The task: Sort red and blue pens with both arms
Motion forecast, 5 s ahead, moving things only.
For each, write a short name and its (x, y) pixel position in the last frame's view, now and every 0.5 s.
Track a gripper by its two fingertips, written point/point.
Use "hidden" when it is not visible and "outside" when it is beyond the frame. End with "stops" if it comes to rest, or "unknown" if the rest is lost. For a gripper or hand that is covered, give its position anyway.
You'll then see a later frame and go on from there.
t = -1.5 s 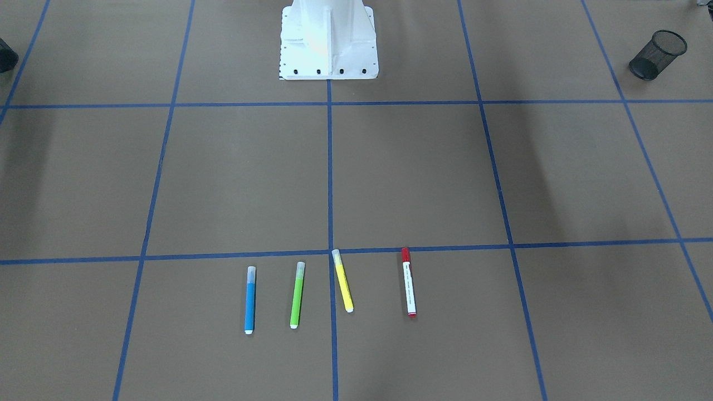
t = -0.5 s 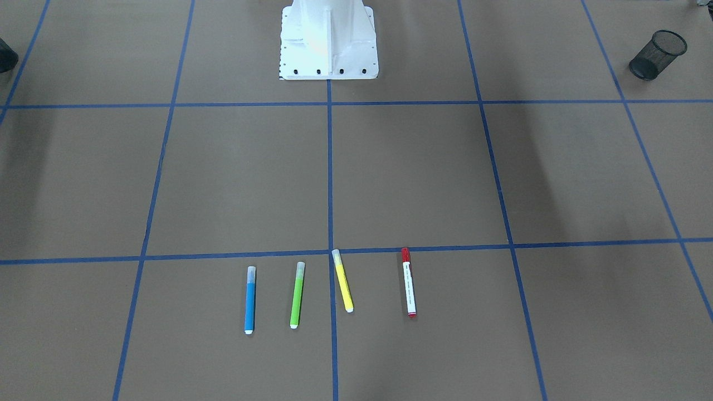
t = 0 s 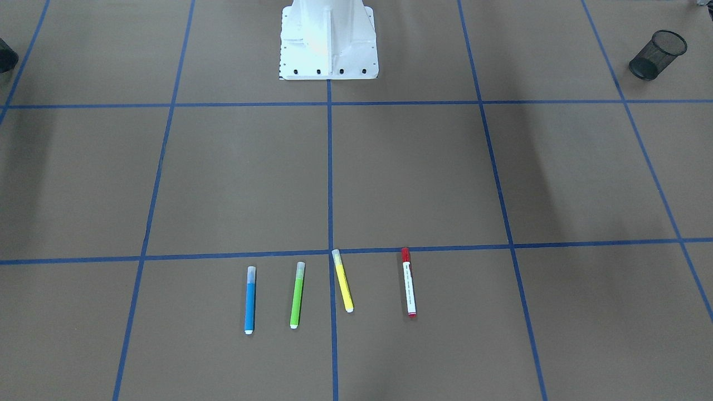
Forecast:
robot's left gripper: outside outside outside outside outside outside/(709, 192) (577, 239)/(533, 244) (468, 271)/(427, 278) (428, 265)/(388, 271) (419, 266)/(384, 270) (410, 267)/(390, 269)
robot's right gripper: outside outside outside outside outside outside (40, 264)/outside (134, 274)/(87, 269) (168, 272)/(121, 267) stops

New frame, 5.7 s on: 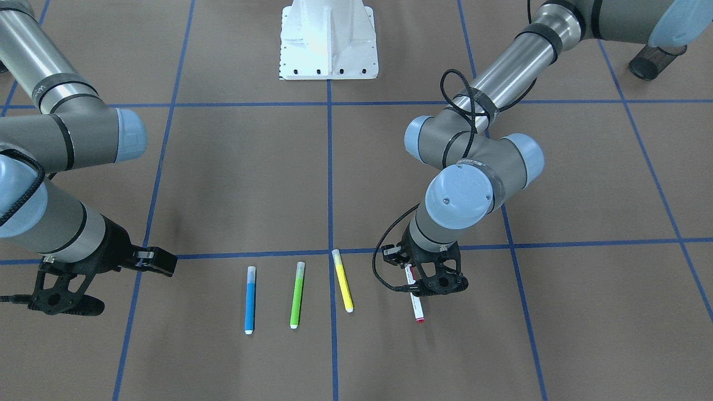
red and white marker: (413, 287) (441, 287) (466, 286) (469, 284) (471, 282) (472, 279) (475, 276) (522, 264) (550, 257) hidden hidden
blue pen: (250, 300) (250, 300) (250, 300) (250, 300) (250, 300) (250, 301) (249, 302) (173, 307) (127, 310) hidden hidden
robot's left gripper: (407, 270)/(400, 271) (429, 270)/(421, 271) (458, 267)/(450, 268) (462, 265)/(454, 266) (462, 265)/(454, 266) (462, 264)/(454, 265) (466, 259)/(458, 259) (491, 253)/(483, 254) (583, 235)/(574, 235) outside outside
robot's right gripper: (171, 271)/(124, 267) (221, 276)/(175, 273) (263, 282)/(220, 282) (270, 277)/(230, 278) (267, 276)/(237, 277) (264, 275)/(242, 276) (257, 277)/(249, 277) (217, 279)/(209, 280) (77, 278)/(66, 280) outside outside

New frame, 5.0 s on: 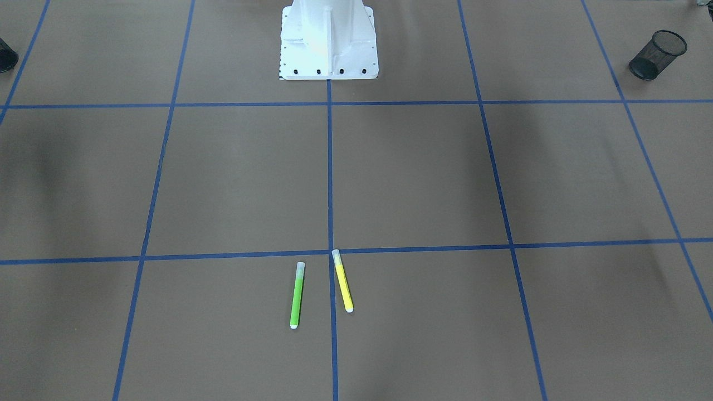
red and white marker: hidden hidden hidden hidden hidden (676, 19) (667, 36) (659, 50) stops
robot's left gripper: outside outside outside outside/(684, 2) outside/(671, 1) (670, 4)/(669, 8) (673, 8)/(669, 20) (708, 24)/(701, 41) outside outside outside

